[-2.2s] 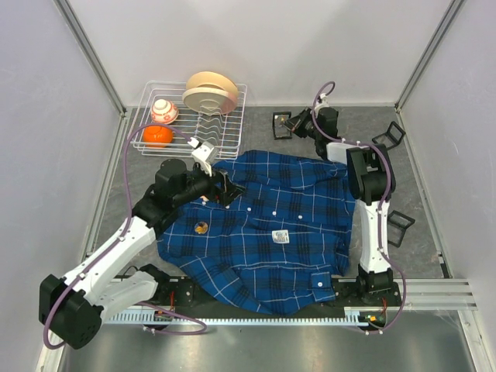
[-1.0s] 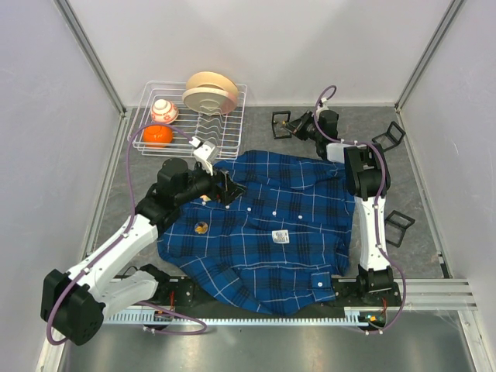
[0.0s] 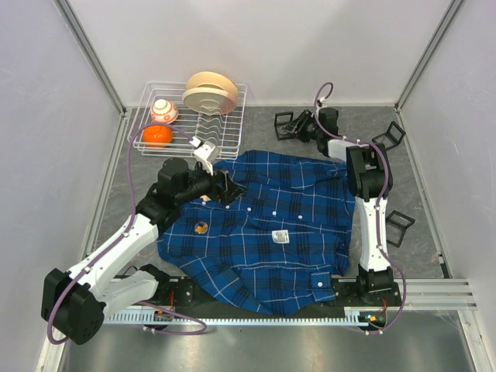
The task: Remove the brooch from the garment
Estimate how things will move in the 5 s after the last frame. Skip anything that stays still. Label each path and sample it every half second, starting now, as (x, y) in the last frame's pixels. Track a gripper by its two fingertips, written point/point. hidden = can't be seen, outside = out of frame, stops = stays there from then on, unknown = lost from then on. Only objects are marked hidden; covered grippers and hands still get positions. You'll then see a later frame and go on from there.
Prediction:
left gripper: (246, 190)/(245, 187) (239, 189)/(238, 185) (213, 211)/(218, 206) (190, 236)/(201, 225) (181, 244)/(194, 225) (180, 240)/(194, 216) (182, 239)/(194, 213) (185, 238)/(197, 212) (191, 234)/(199, 217) (195, 230)/(199, 224) (197, 228)/(199, 225)
right gripper: (286, 126)/(291, 133) (292, 121)/(295, 132) (255, 170)/(263, 179) (220, 215)/(228, 220) (208, 223)/(211, 227) (204, 222)/(206, 228) (202, 223)/(205, 228) (202, 223)/(205, 228) (201, 225)/(204, 229) (203, 222)/(206, 226) (204, 223)/(207, 226)

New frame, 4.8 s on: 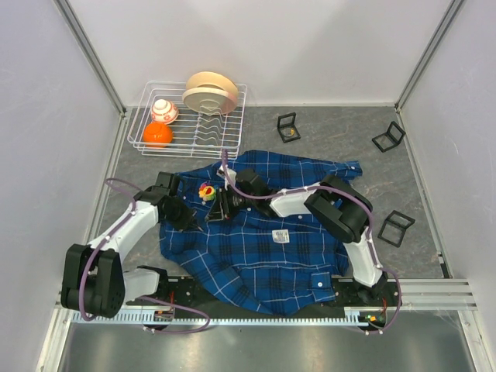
right gripper: (206, 218)/(208, 222) (201, 232)/(204, 235) (207, 223)/(208, 226) (202, 223)/(203, 227) (199, 222)/(201, 226) (199, 222)/(201, 226) (200, 223)/(201, 226) (198, 219)/(200, 223) (198, 217)/(200, 220) stops

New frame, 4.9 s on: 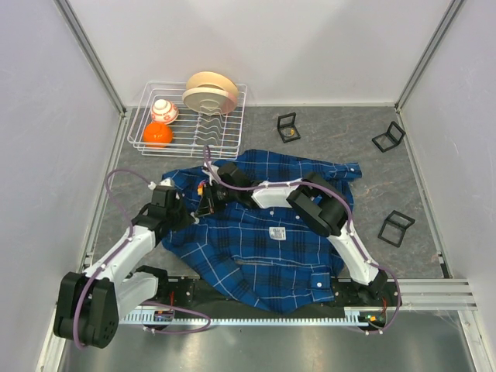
round orange brooch with white back: (195, 219) (195, 218) (196, 218) (197, 219) (195, 221) (192, 222) (215, 199) (237, 196) (248, 203) stops
left gripper: (193, 221)/(194, 218) (193, 220)/(194, 217) (195, 221)/(196, 217) (195, 220)/(198, 218) (193, 221)/(196, 220) (189, 222)/(192, 222) (212, 202)/(213, 200) (233, 200)/(233, 197) (243, 206)/(243, 204) stops
right gripper: (195, 214)/(198, 217) (195, 213)/(198, 216) (200, 217)/(203, 220) (207, 216)/(210, 219) (216, 212)/(219, 215) (216, 212)/(220, 216) (234, 199)/(244, 206) (251, 203)/(261, 209) (255, 210)/(259, 215) (250, 205)/(252, 211) (248, 205)/(249, 208)

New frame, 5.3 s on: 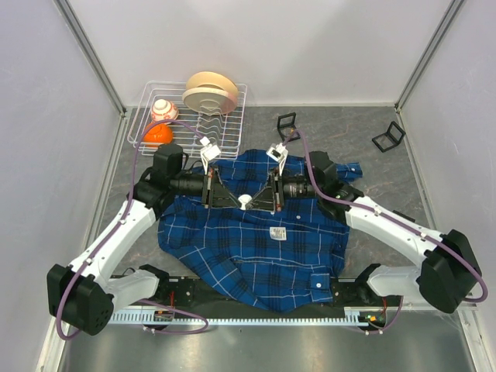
round orange brooch with white back: (245, 202) (242, 203) (240, 203) (240, 202) (240, 200) (240, 199) (239, 190) (242, 171) (241, 174) (288, 162) (349, 147)
left gripper: (241, 205)/(241, 203) (238, 207)/(238, 205) (236, 207)/(236, 205) (236, 206)/(236, 204) (237, 205)/(237, 203) (237, 204)/(237, 202) (236, 194)/(235, 192) (240, 174)/(239, 172) (239, 177)/(237, 174) (239, 181)/(232, 173) (239, 188)/(227, 172)
right gripper: (247, 205)/(248, 208) (243, 207)/(244, 210) (241, 206)/(242, 209) (239, 204)/(240, 208) (239, 202)/(241, 207) (242, 198)/(244, 204) (249, 185)/(252, 189) (243, 168)/(245, 171) (240, 172)/(243, 175) (289, 161)/(290, 164) (352, 147)/(353, 150)

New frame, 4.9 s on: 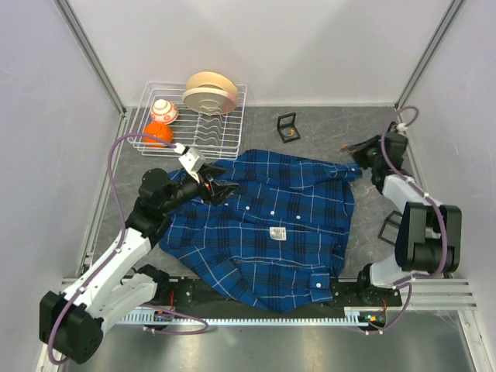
round orange brooch with white back: (344, 147) (378, 143) (383, 138) stops
left gripper: (239, 186)/(226, 170) (242, 199)/(232, 184) (244, 201)/(235, 188) (244, 202)/(235, 188) (244, 202)/(235, 188) (243, 200)/(235, 188) (233, 192)/(231, 188) (203, 189)/(211, 180) (195, 192)/(202, 184) (193, 191)/(199, 179) (191, 185)/(200, 166)
right gripper: (347, 147)/(348, 150) (380, 145)/(380, 147) (385, 139)/(384, 142) (385, 139)/(384, 142) (385, 139)/(384, 143) (386, 137)/(385, 143) (373, 134)/(374, 144) (271, 159)/(275, 169) (217, 191)/(221, 197) (209, 184)/(211, 190) (205, 184)/(207, 188)

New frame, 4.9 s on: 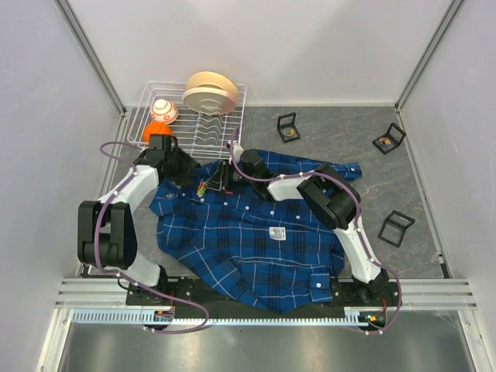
left gripper: (191, 184)/(200, 165) (192, 189)/(203, 172) (192, 191)/(205, 177) (198, 191)/(213, 181) (219, 188)/(230, 189) (212, 189)/(223, 191) (208, 190)/(217, 192) (205, 192)/(212, 193) (203, 193)/(209, 193) stops
right gripper: (205, 184)/(207, 188) (203, 184)/(205, 188) (206, 185)/(208, 189) (224, 184)/(227, 188) (242, 181)/(246, 186) (237, 189)/(241, 193) (232, 193)/(235, 196) (226, 195)/(229, 198) (220, 194)/(223, 198) (218, 193)/(220, 197) (216, 192)/(219, 196)

